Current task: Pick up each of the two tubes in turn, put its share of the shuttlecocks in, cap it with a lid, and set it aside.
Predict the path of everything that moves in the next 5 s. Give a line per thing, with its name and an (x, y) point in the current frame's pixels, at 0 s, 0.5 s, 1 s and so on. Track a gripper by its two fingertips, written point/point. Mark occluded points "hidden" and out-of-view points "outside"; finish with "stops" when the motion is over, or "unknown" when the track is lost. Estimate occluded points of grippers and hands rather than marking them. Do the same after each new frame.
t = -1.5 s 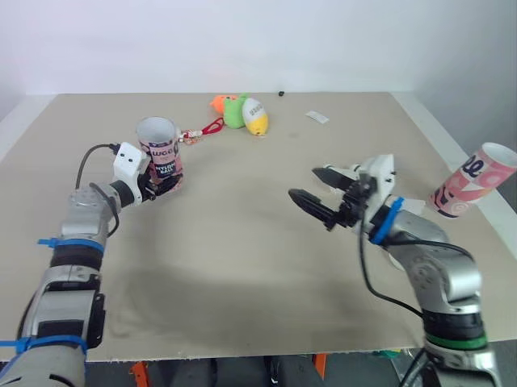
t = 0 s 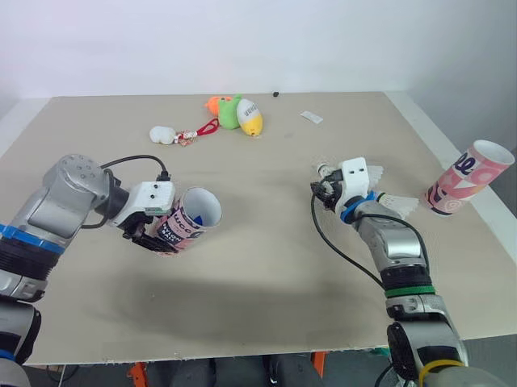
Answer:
pink shuttlecock tube: (188, 222) (189, 222) (190, 222) (191, 223) (195, 224) (201, 225) stops
white shuttlecock: (334, 177) (291, 187) (248, 197) (209, 211) (203, 216) (209, 218) (209, 219) (208, 220) (207, 221) hidden hidden
white shuttlecock: (399, 205) hidden hidden (403, 207) hidden (406, 210) (406, 210) (378, 204) (308, 190) (267, 201) (226, 212)
round white plastic lid: hidden hidden (407, 255) hidden (414, 260) (414, 258) (414, 257) (412, 257) (410, 256) (413, 259) (417, 262)
left gripper: (179, 252)/(179, 224) (180, 252)/(181, 225) (182, 252)/(182, 225) (183, 252)/(183, 225) (187, 254)/(187, 226) (192, 255)/(192, 227) stops
right gripper: (317, 187)/(338, 172) (286, 199)/(303, 186) (256, 211)/(269, 200) (224, 233)/(222, 208) (308, 206)/(316, 183) (400, 231)/(417, 216) (396, 226)/(419, 213) (359, 213)/(380, 203) (306, 208)/(317, 200) (303, 209)/(311, 193) (299, 209)/(305, 185)

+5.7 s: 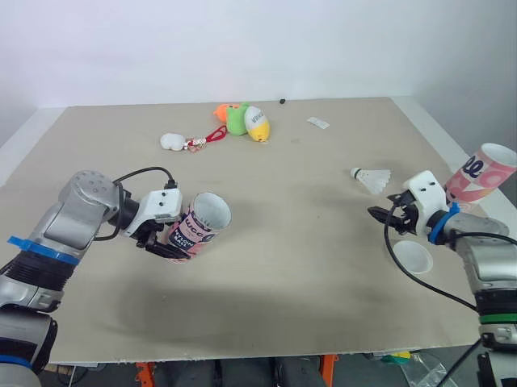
pink shuttlecock tube: (198, 227) (197, 227) (197, 227) (197, 227) (197, 227) (197, 227) (197, 227) (195, 227) (198, 227) (235, 224) (253, 227)
white shuttlecock: (374, 179) (371, 178) (319, 163) (272, 165) (231, 196) (207, 214) (207, 214) hidden hidden (252, 210) (254, 214)
round white plastic lid: (413, 257) (413, 257) (413, 257) (413, 257) hidden hidden hidden (413, 258) (415, 262) (427, 268) (431, 270)
left gripper: (191, 257)/(191, 229) (190, 258)/(190, 230) (190, 258)/(190, 230) (190, 259)/(190, 230) (190, 258)/(190, 230) (190, 258)/(190, 230) (190, 258)/(190, 230) (189, 259)/(189, 230) (195, 258)/(194, 230) (240, 259)/(235, 230) (260, 262)/(254, 232)
right gripper: (367, 210)/(387, 197) (351, 183)/(367, 172) (317, 173)/(328, 165) (284, 183)/(287, 169) (250, 222)/(240, 188) (226, 239)/(215, 207) (215, 226)/(215, 222) (193, 228)/(192, 224) (206, 224)/(206, 219) (301, 214)/(301, 208) (366, 227)/(369, 214)

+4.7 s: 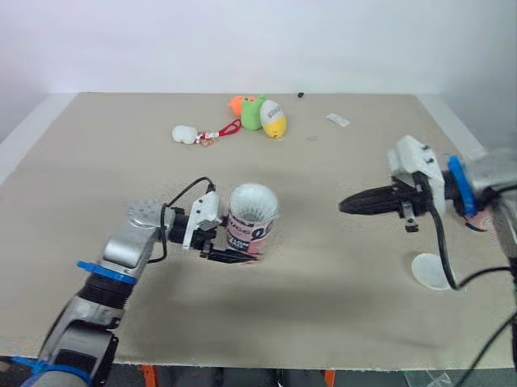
pink shuttlecock tube: (250, 223) (255, 230) (258, 234) (257, 232) (253, 229) (253, 229) (251, 230) (248, 231) stops
white shuttlecock: (252, 210) (256, 217) (259, 222) (258, 220) (254, 214) (254, 214) hidden hidden hidden hidden hidden
round white plastic lid: (432, 271) (430, 269) (429, 267) (428, 266) (367, 214) (283, 200) (255, 206) (251, 208) stops
left gripper: (258, 259)/(252, 230) (261, 264)/(255, 234) (264, 267)/(258, 237) (263, 264)/(257, 235) (259, 262)/(254, 233) (258, 262)/(254, 233) (255, 262)/(251, 233) stops
right gripper: (339, 210)/(339, 204) (385, 238)/(388, 220) (421, 260)/(427, 236) (423, 256)/(427, 250) (363, 200)/(365, 194) (271, 182)/(270, 176) (240, 198)/(237, 193) (235, 200)/(231, 194) (235, 200)/(232, 195) (240, 203)/(232, 194) (243, 211)/(215, 186)

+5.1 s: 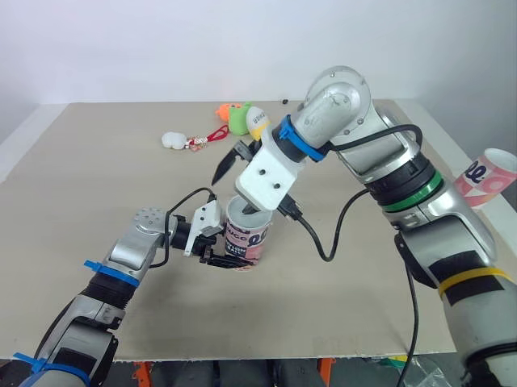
pink shuttlecock tube: (246, 232) (246, 232) (245, 232) (244, 232) (243, 233) (242, 234) (241, 234) (241, 235) (220, 239) (224, 231) (318, 193)
round white plastic lid: (249, 211) (248, 210) (247, 209) (245, 210) (243, 211) (242, 213) (241, 216) (241, 216) (217, 221) (220, 208) (322, 170)
left gripper: (253, 264)/(247, 234) (253, 263)/(247, 234) (253, 263)/(247, 234) (254, 264)/(248, 235) (255, 266)/(248, 237) (231, 268)/(225, 236) (201, 270)/(197, 234) (178, 257)/(170, 219) (166, 269)/(158, 229) (180, 249)/(170, 209) (228, 211)/(213, 177)
right gripper: (243, 212)/(212, 185) (252, 203)/(236, 187) (261, 194)/(257, 186) (273, 189)/(264, 171) (285, 184)/(272, 156) (288, 217)/(278, 184) (289, 260)/(283, 222) (258, 276)/(254, 238) (222, 273)/(225, 235) (225, 259)/(229, 233) (304, 218)/(320, 201)

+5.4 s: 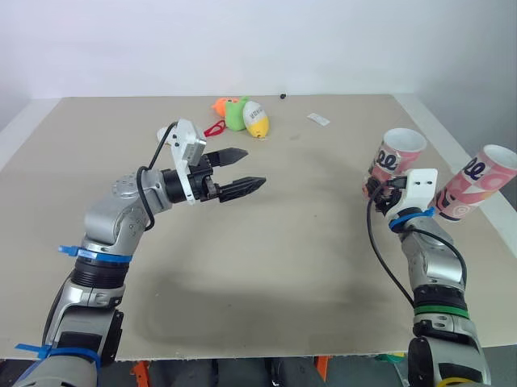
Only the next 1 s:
left gripper: (267, 180)/(248, 152) (254, 195)/(235, 170) (238, 215)/(221, 191)
right gripper: (368, 186)/(393, 176) (369, 206)/(396, 196) (367, 231)/(397, 222)

